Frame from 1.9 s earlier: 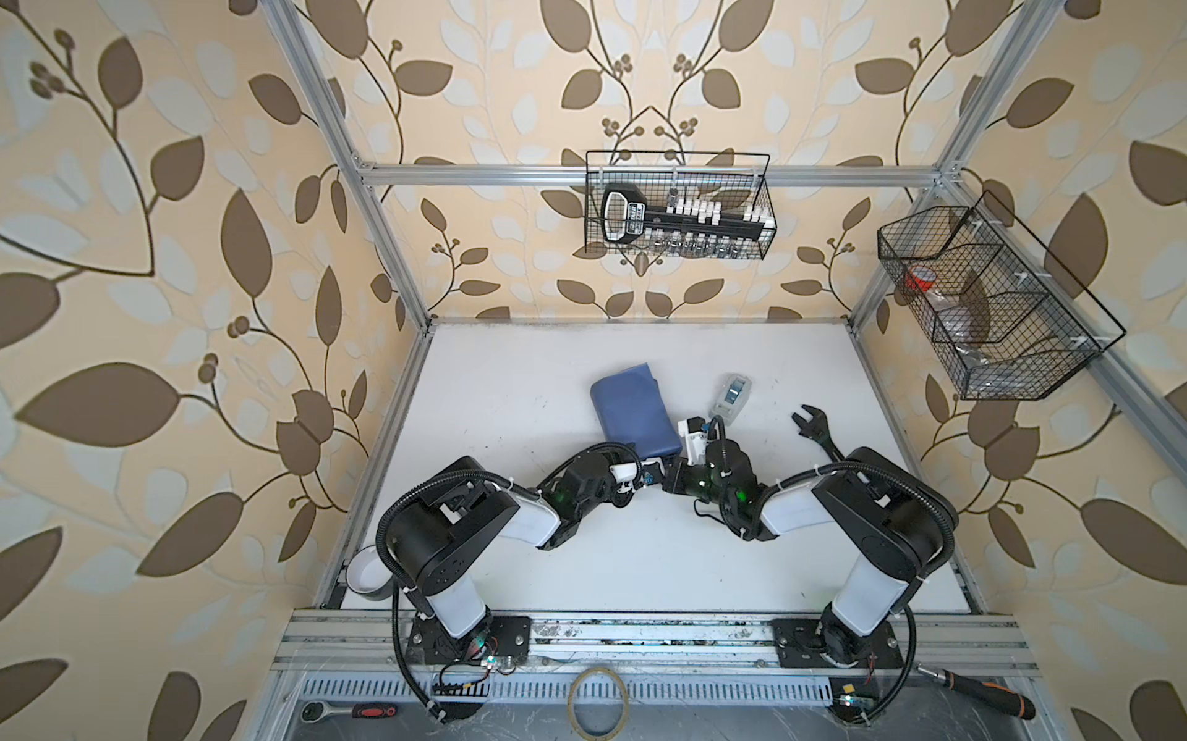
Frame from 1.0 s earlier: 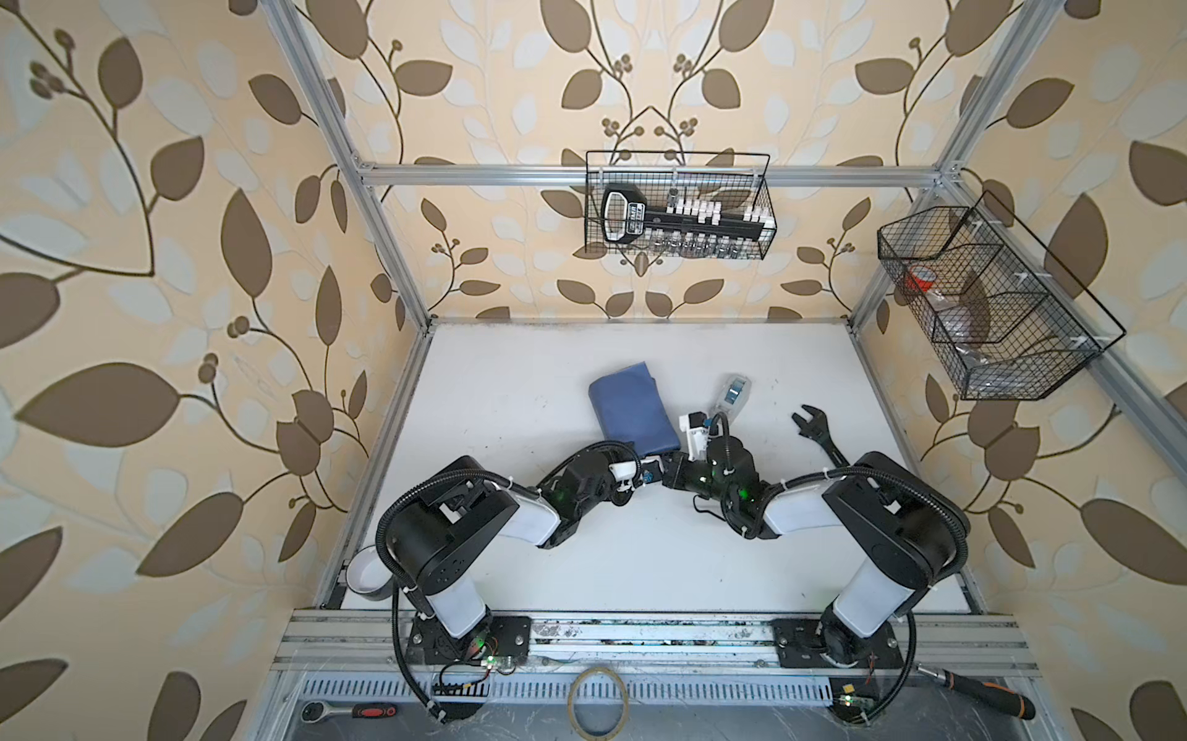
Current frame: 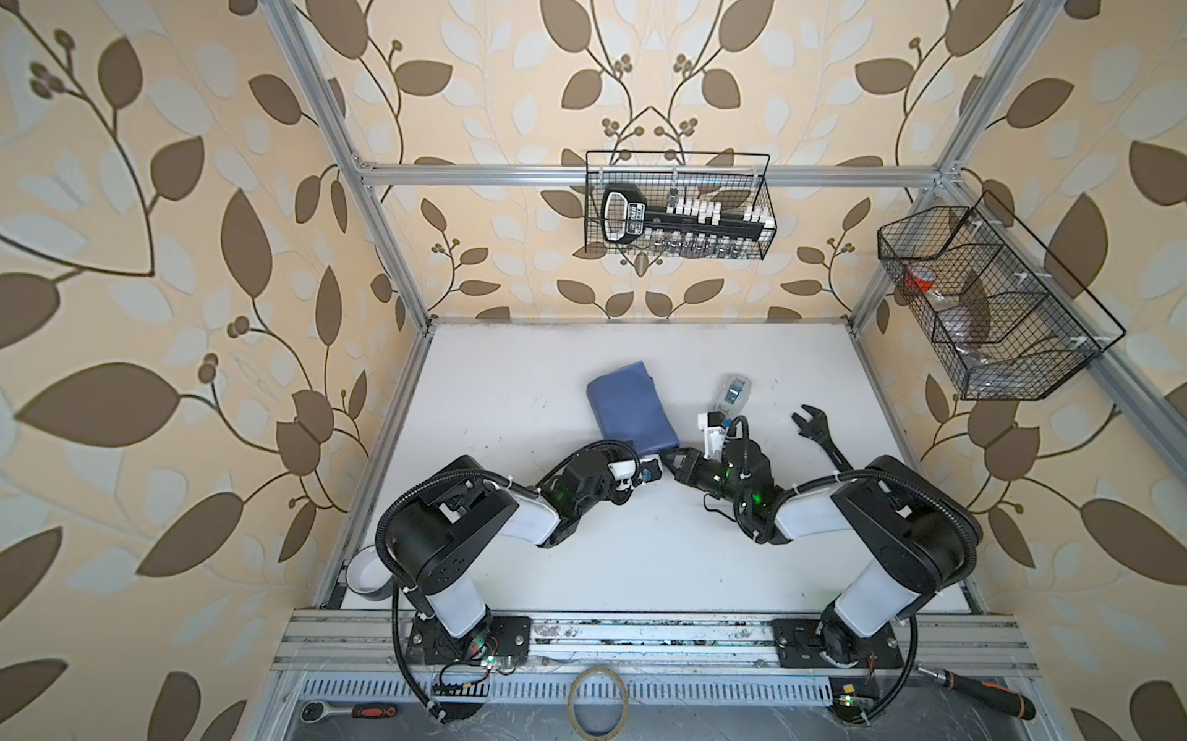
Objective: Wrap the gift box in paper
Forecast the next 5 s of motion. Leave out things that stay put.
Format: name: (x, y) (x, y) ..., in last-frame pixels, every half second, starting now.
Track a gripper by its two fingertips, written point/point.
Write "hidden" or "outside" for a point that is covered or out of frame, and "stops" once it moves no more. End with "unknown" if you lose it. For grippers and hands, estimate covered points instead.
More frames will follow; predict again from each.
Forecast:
gift box wrapped in blue paper: (632, 419) (632, 419) (632, 419) (632, 419) (632, 419) (632, 419) (632, 420) (637, 440) (638, 443) (640, 434) (643, 430)
robot's left gripper: (628, 443)/(634, 462) (628, 443)/(634, 462) (628, 443)/(634, 462) (628, 443)/(634, 462) (627, 442)/(636, 466) (588, 411)/(624, 439) (596, 426)/(623, 417) (596, 465)/(626, 451) (607, 450)/(634, 434) (614, 429)/(638, 411) (615, 418)/(640, 397)
robot's right gripper: (658, 453)/(659, 453) (653, 473)/(654, 473) (646, 463)/(647, 464) (650, 467)/(651, 467) (679, 475)/(683, 477) (674, 417)/(702, 421) (648, 419)/(669, 425) (664, 462)/(688, 468) (648, 440)/(669, 447) (652, 421)/(672, 429) (654, 413)/(675, 418)

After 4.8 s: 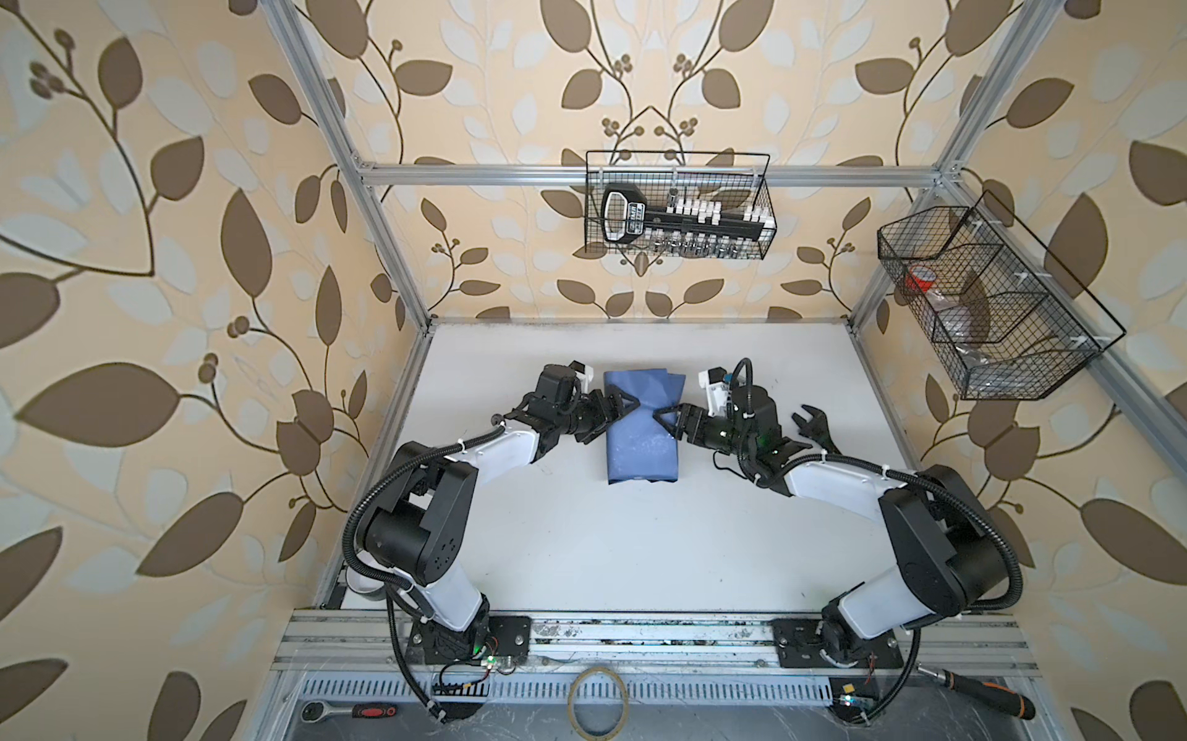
robot's left gripper: (615, 422)/(639, 403) (615, 417)/(638, 398) (612, 430)/(643, 416) (594, 439)/(629, 437) (596, 428)/(623, 428) (592, 426)/(622, 425) (602, 418)/(621, 420) (597, 412)/(620, 415) (608, 413)/(617, 414) stops
robot's right gripper: (654, 414)/(674, 421) (655, 412)/(675, 417) (659, 431)/(678, 434) (661, 439)/(681, 440) (663, 429)/(689, 427) (666, 425)/(686, 422) (669, 422)/(690, 419) (674, 421)/(688, 418) stops

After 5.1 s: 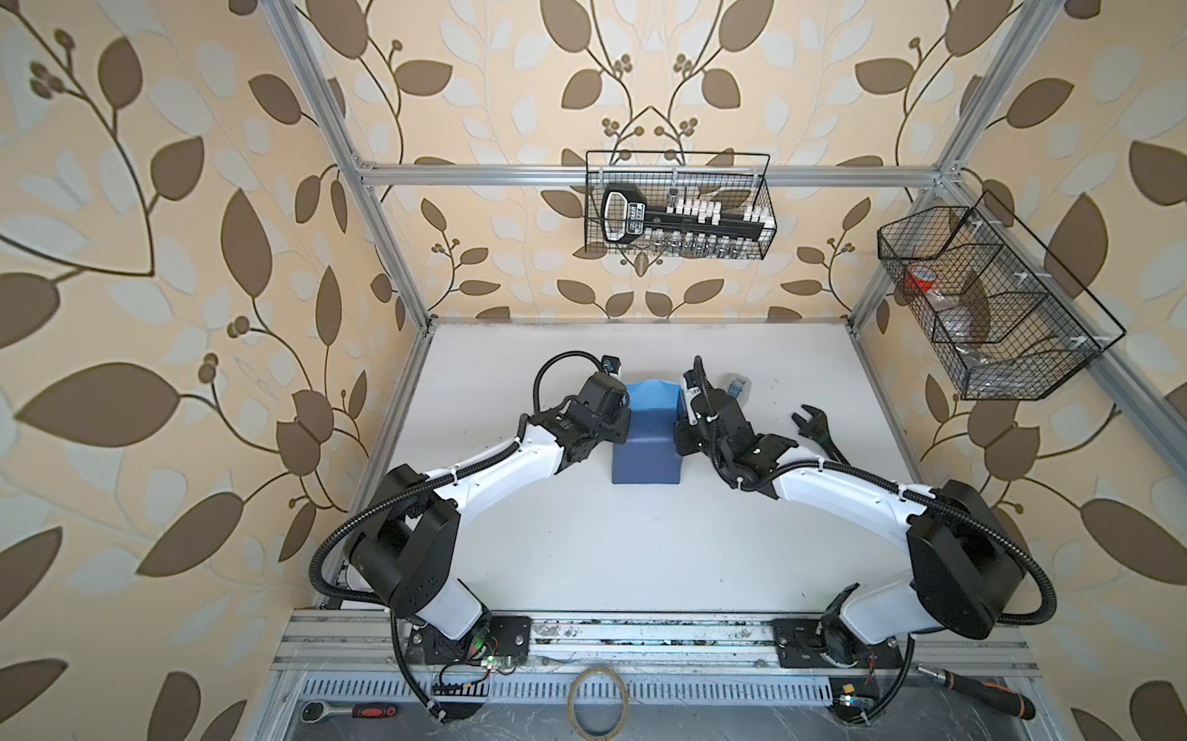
robot's left gripper: (609, 410)/(619, 412) (615, 410)/(616, 411) (615, 410)/(616, 411) (615, 410)/(616, 411) (615, 410)/(616, 411) (615, 410)/(617, 411) (616, 410)/(618, 411) (617, 411)/(618, 411) (609, 406)/(640, 412) (574, 407)/(592, 405) (601, 422)/(615, 421)
robot's right gripper: (679, 417)/(683, 416) (677, 417)/(687, 415) (690, 400)/(712, 395) (689, 410)/(708, 410) (671, 412)/(691, 411) (663, 412)/(683, 411) stops

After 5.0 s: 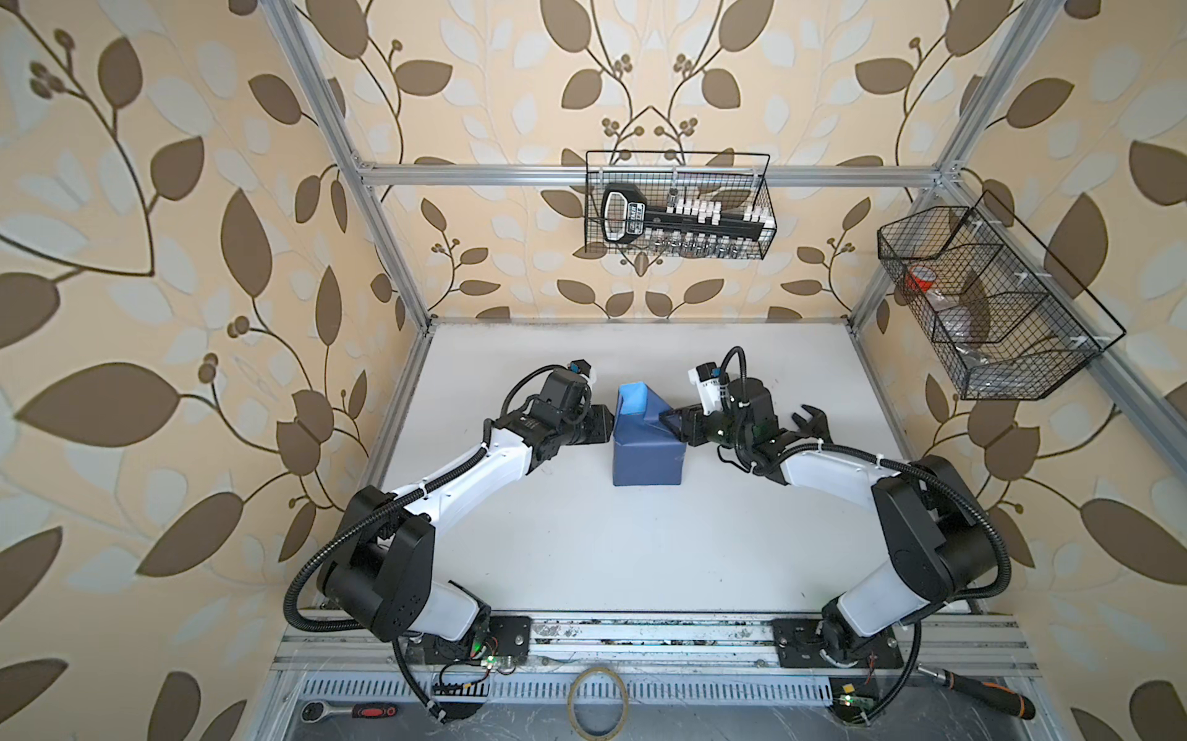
robot's left gripper: (601, 422)/(615, 421) (606, 419)/(624, 418) (607, 419)/(629, 422) (613, 413)/(636, 425) (631, 411)/(644, 424) (641, 418)/(643, 422) (642, 420)/(643, 421) (642, 420)/(643, 422) (641, 419)/(642, 423) (645, 413)/(649, 422) (650, 413)/(650, 414)

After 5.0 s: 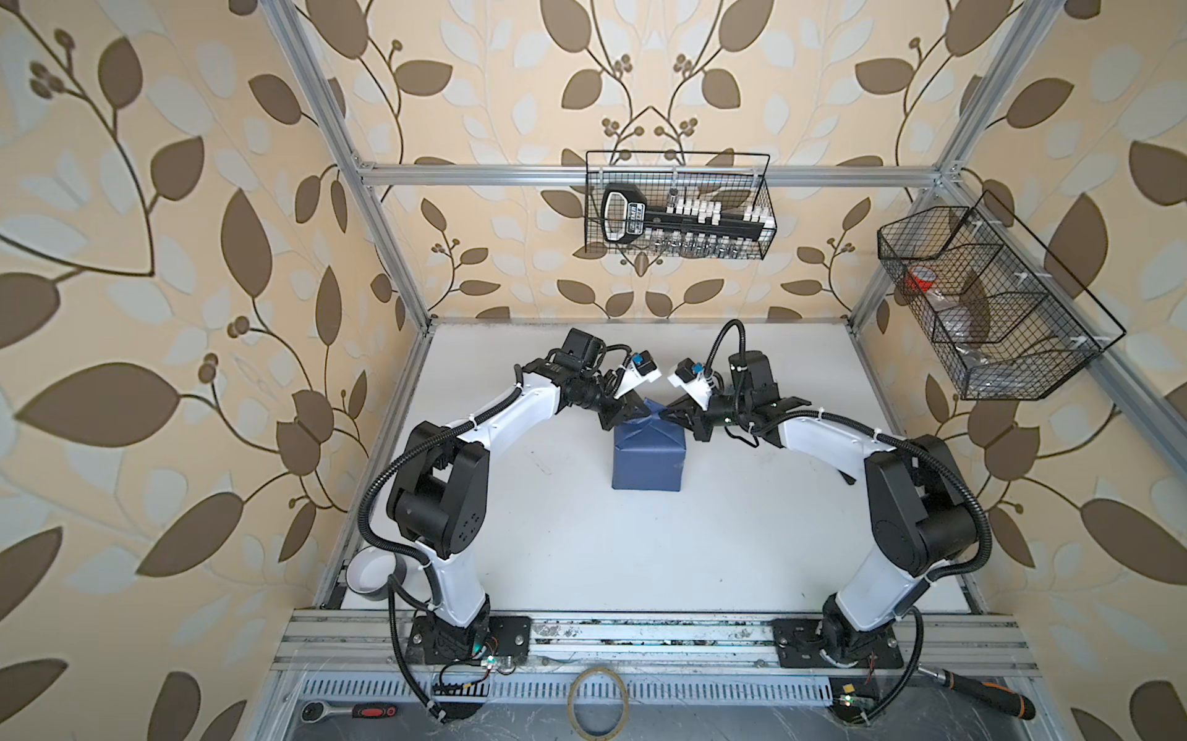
robot's left gripper: (650, 413)/(650, 414) (645, 412)/(647, 418) (647, 416)/(647, 417) (645, 418)/(645, 420) (644, 425)/(645, 429) (649, 421)/(650, 428) (650, 430)/(650, 432) (647, 438)/(648, 441) (647, 441)/(649, 452) (646, 439)/(651, 459) (625, 408)/(651, 440)
robot's right gripper: (660, 414)/(661, 412) (660, 414)/(661, 412) (662, 423)/(670, 410) (664, 436)/(680, 424) (664, 434)/(679, 426) (663, 433)/(678, 425) (664, 433)/(678, 425) (664, 435)/(681, 427) (674, 427)/(695, 421) (661, 432)/(684, 427) (663, 435)/(685, 429)

